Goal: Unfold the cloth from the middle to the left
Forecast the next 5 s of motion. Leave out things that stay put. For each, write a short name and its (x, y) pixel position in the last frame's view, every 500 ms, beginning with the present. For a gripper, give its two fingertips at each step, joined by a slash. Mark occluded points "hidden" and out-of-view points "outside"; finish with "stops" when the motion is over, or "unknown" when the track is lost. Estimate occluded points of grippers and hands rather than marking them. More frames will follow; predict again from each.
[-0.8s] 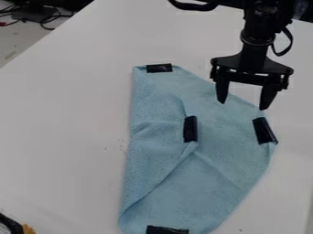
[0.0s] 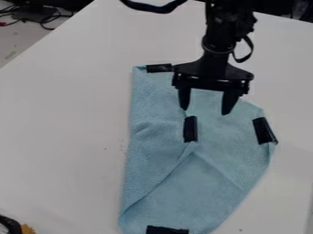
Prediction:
light blue cloth with black tape: (191, 149) (191, 149) (191, 149) (191, 149) (194, 149) (189, 152) (172, 151) (143, 147) (129, 146) (118, 146) (108, 147)
black robot gripper: (184, 110)/(224, 115) (181, 117)/(219, 122) (178, 125)/(213, 128) (182, 128)/(206, 131) (190, 130)/(200, 131) (185, 115)/(193, 115) (161, 102)/(168, 102) (111, 96)/(119, 95) (75, 108)/(83, 106) (49, 119)/(57, 118) (23, 130)/(31, 129)

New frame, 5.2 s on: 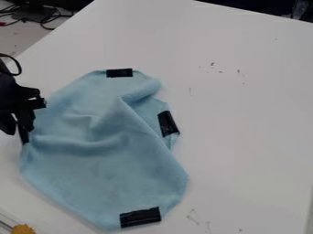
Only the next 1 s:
black robot gripper: (12, 135)/(29, 131) (2, 131)/(24, 126) (10, 116)/(47, 117)

